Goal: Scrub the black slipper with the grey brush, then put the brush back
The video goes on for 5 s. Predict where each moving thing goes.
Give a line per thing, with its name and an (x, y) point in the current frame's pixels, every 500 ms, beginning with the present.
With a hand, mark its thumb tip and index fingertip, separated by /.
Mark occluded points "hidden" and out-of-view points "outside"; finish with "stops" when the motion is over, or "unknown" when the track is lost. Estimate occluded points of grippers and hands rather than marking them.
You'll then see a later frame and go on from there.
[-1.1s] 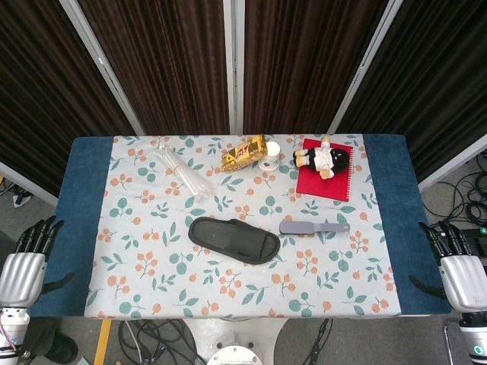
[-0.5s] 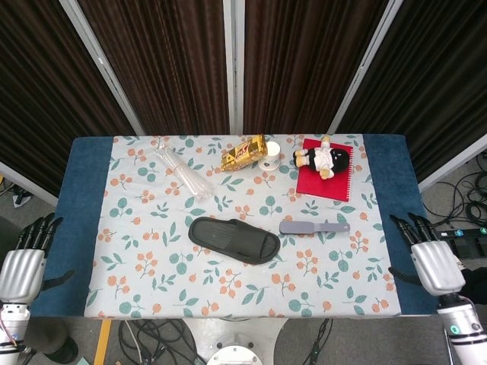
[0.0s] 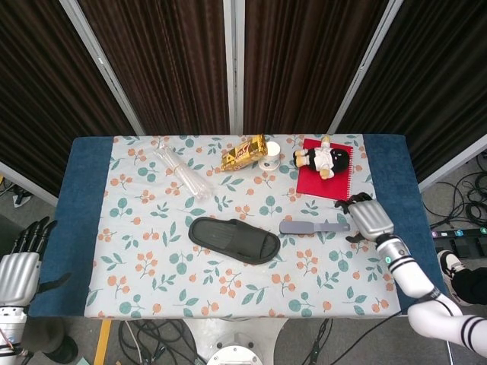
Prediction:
grey brush: (313, 227) (313, 227) (313, 227) (311, 229) (308, 227) (311, 217) (305, 216) (297, 219) (294, 224) (280, 233) (269, 233)
left robot hand: (71, 274)/(57, 221) (68, 274)/(53, 221) (64, 275)/(48, 223) (60, 277)/(42, 226) (65, 273)/(48, 221) (100, 259)/(94, 206) (162, 249)/(178, 203) (196, 250)/(222, 211) (206, 250)/(230, 217) (207, 249)/(229, 220) (205, 248)/(227, 221)
right robot hand: (346, 238)/(335, 205) (333, 239)/(325, 217) (330, 244)/(322, 222) (323, 243)/(319, 224) (319, 235)/(317, 223) (325, 227)/(323, 215) (321, 226)/(318, 213) (312, 229)/(309, 216) (309, 233)/(305, 221) (295, 241)/(290, 229) (285, 240)/(278, 227)

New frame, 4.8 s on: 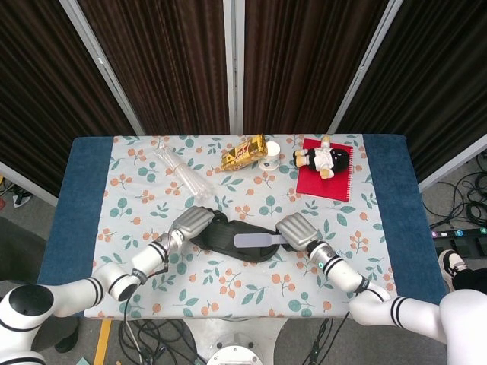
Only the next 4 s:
grey brush: (267, 240) (272, 223) (266, 242) (273, 236) (269, 251) (295, 230) (301, 222) stops
left robot hand: (205, 249)/(228, 221) (204, 248)/(226, 221) (205, 248)/(227, 221) (205, 248)/(227, 221) (205, 248)/(227, 221) (207, 248)/(232, 210) (186, 234)/(201, 188) (126, 233)/(126, 184) (65, 247)/(53, 198)
right robot hand: (283, 246)/(276, 233) (288, 230)/(281, 217) (281, 248)/(273, 236) (288, 244)/(281, 230) (285, 256)/(276, 243) (310, 238)/(305, 225) (318, 229)/(313, 214) (330, 233)/(319, 191) (377, 230)/(375, 186)

